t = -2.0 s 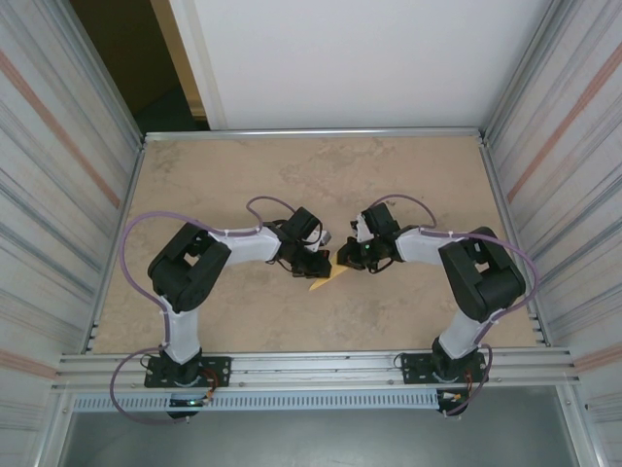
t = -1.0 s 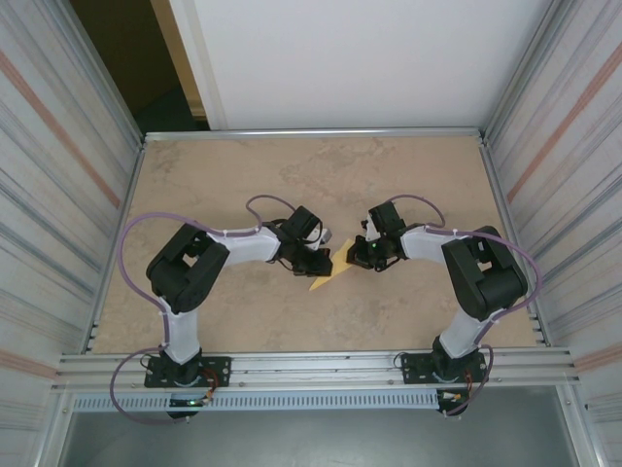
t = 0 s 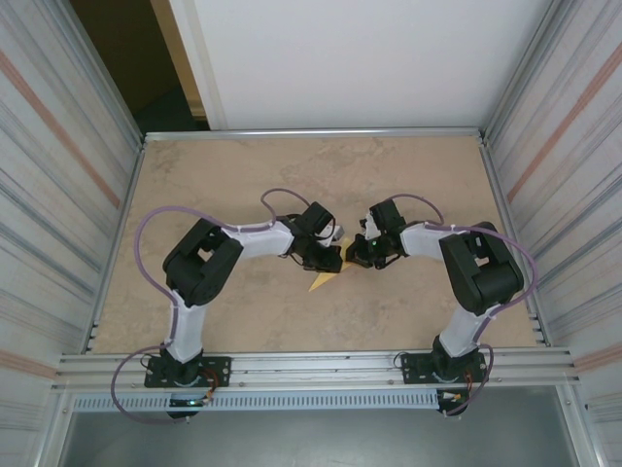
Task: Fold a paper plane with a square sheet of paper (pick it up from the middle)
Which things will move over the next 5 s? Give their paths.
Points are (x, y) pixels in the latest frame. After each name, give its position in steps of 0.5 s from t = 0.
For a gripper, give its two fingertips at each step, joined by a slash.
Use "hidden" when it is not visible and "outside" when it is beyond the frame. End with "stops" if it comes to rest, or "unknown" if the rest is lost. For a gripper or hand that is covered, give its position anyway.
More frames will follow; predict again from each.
robot's left gripper: (339, 272)/(340, 272) (322, 281)/(324, 281) (320, 282)/(323, 282) (318, 285)/(320, 285) (300, 294)/(302, 294) (323, 270)/(325, 269) (324, 275)/(325, 275) stops
robot's right gripper: (347, 260)/(348, 260) (346, 258)/(347, 259) (346, 258)/(347, 259) (345, 258)/(346, 258) (345, 258)/(345, 259) (339, 260)/(340, 260) (336, 255)/(337, 255) (343, 251)/(345, 251) (355, 249)/(356, 250) (362, 245)/(364, 245) (345, 247)/(345, 247)

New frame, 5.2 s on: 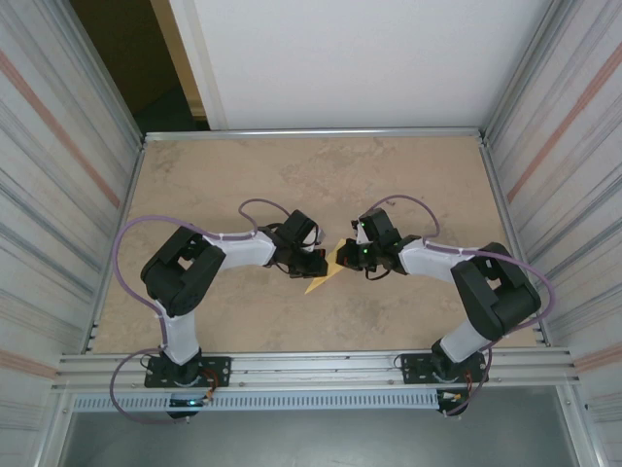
yellow paper plane: (336, 261) (336, 261) (336, 261) (336, 262) (336, 262) (336, 262) (336, 261) (330, 258) (294, 247) (293, 249) (296, 251)
robot's left gripper: (325, 275)/(325, 275) (325, 276)/(325, 276) (326, 276)/(328, 276) (302, 236)/(314, 233) (243, 240)/(268, 233) (240, 240)/(266, 235) (239, 240)/(266, 235) (235, 240)/(261, 233) (223, 250)/(242, 234) (240, 254)/(256, 240) (272, 262)/(283, 255)
robot's right gripper: (337, 259)/(337, 259) (348, 255)/(348, 255) (374, 237)/(374, 237) (357, 241)/(373, 249) (324, 251)/(345, 258) (333, 255)/(351, 263) (338, 259)/(346, 263) (340, 254)/(340, 254) (297, 230)/(297, 230) (302, 244)/(302, 244) (313, 246)/(316, 247)

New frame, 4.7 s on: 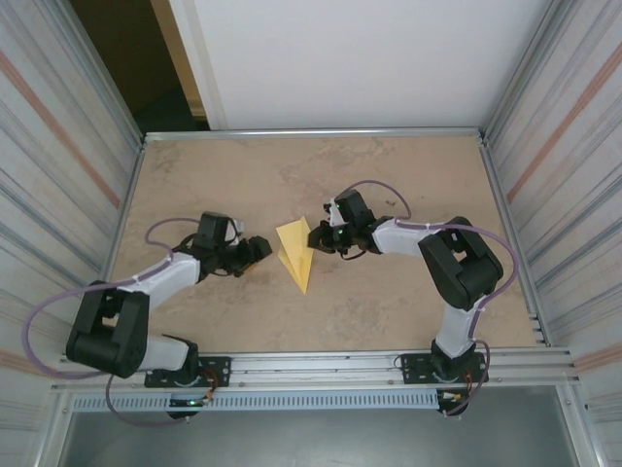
yellow paper plane: (296, 251) (296, 252) (295, 252) (297, 251) (304, 252) (308, 252) (308, 251) stops
robot's left gripper: (257, 262)/(272, 252) (277, 258)/(287, 252) (279, 256)/(288, 251) (272, 255)/(282, 248) (279, 259)/(289, 253) (283, 255)/(292, 249) (293, 249)/(301, 244) (294, 248)/(294, 248) (291, 243)/(291, 243) (291, 248)/(291, 247) (292, 248)/(292, 248)
robot's right gripper: (307, 244)/(308, 244) (317, 248)/(319, 249) (315, 242)/(323, 245) (305, 249)/(307, 249) (321, 252)/(321, 252) (321, 250)/(321, 250) (321, 250)/(321, 250) (322, 246)/(322, 246) (330, 242)/(330, 242) (330, 248)/(337, 250) (310, 253)/(323, 254)

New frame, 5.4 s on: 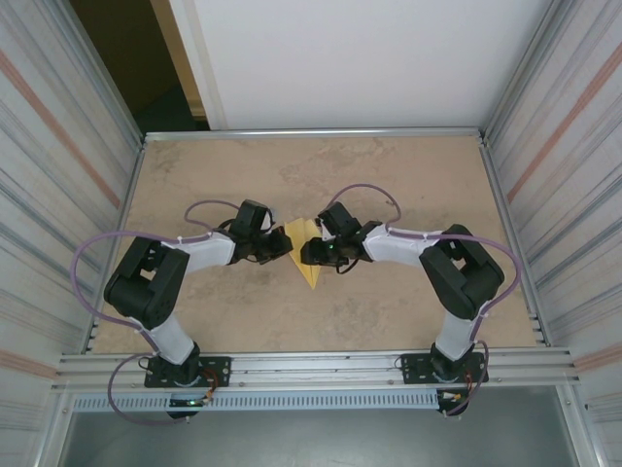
yellow paper plane: (307, 247) (307, 247) (307, 248) (308, 247) (316, 236) (325, 210) stops
robot's left gripper: (292, 248)/(292, 248) (293, 249)/(293, 249) (293, 249)/(293, 249) (293, 249)/(294, 249) (263, 236)/(274, 229) (244, 246)/(262, 236) (245, 250)/(264, 240) (245, 251)/(264, 240) (245, 251)/(264, 241) (246, 251)/(265, 241) (245, 246)/(264, 235)
robot's right gripper: (304, 258)/(318, 259) (297, 261)/(311, 260) (304, 260)/(313, 260) (305, 260)/(312, 259) (318, 245)/(318, 245) (325, 220)/(326, 220) (323, 220)/(331, 219) (322, 217)/(333, 216) (321, 216)/(334, 215) (321, 216)/(334, 215) (323, 211)/(337, 210)

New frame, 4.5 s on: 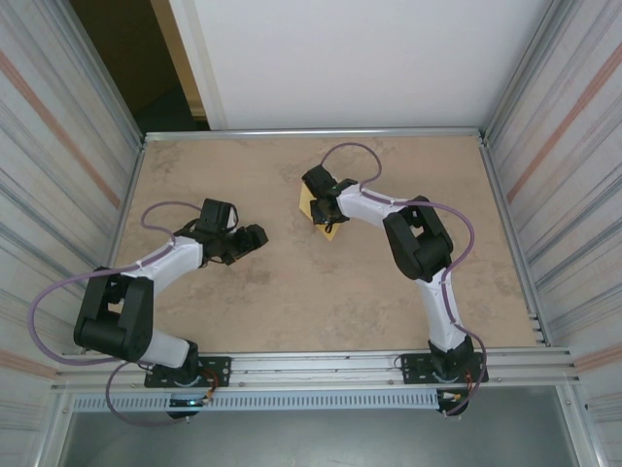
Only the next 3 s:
robot's left gripper: (246, 251)/(265, 241) (245, 246)/(264, 235) (205, 221)/(236, 209) (168, 240)/(202, 229) (179, 229)/(212, 226) (188, 219)/(220, 219) (190, 216)/(223, 217)
robot's right gripper: (321, 216)/(333, 215) (323, 211)/(337, 210) (378, 182)/(409, 188) (450, 225)/(481, 244) (433, 219)/(466, 230) (420, 219)/(452, 225) (420, 214)/(452, 219)

